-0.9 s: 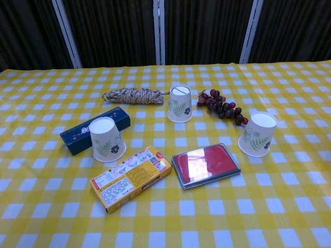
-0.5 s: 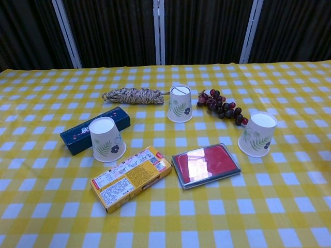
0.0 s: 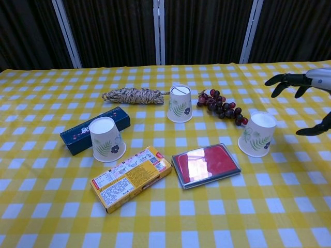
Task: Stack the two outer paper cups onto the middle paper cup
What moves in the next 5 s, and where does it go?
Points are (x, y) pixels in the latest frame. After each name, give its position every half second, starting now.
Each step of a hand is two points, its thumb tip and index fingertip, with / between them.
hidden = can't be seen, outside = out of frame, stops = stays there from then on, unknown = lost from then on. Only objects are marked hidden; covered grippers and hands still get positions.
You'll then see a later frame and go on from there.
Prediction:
white paper cup with leaf print: (258, 134) (258, 134) (254, 130) (227, 76) (195, 69) (188, 75) (182, 92) (180, 101) stops
right robot hand: (296, 133)/(265, 84) (274, 136)/(248, 97) (262, 128)/(245, 108) (234, 72)/(222, 52) (199, 63)/(189, 46) (191, 69)/(182, 52) (189, 78)/(175, 44) (249, 82)/(226, 28) outside outside outside
left robot hand: outside outside outside outside outside outside outside outside (0, 98)/(24, 46) (48, 126)/(85, 77) (84, 141)/(120, 104)

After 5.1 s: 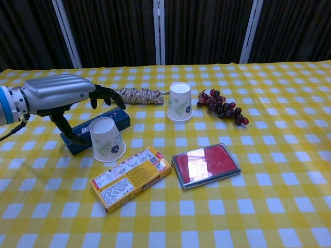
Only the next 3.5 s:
white paper cup with leaf print: (107, 139) (104, 140) (109, 121) (136, 79) (162, 74) (176, 80) (179, 96) (179, 96)
left robot hand: (89, 143)/(125, 108) (94, 143)/(113, 123) (101, 123)/(115, 104) (130, 79)/(141, 59) (158, 74)/(167, 55) (170, 78)/(181, 53) (156, 82)/(178, 33) (117, 79)/(135, 28)

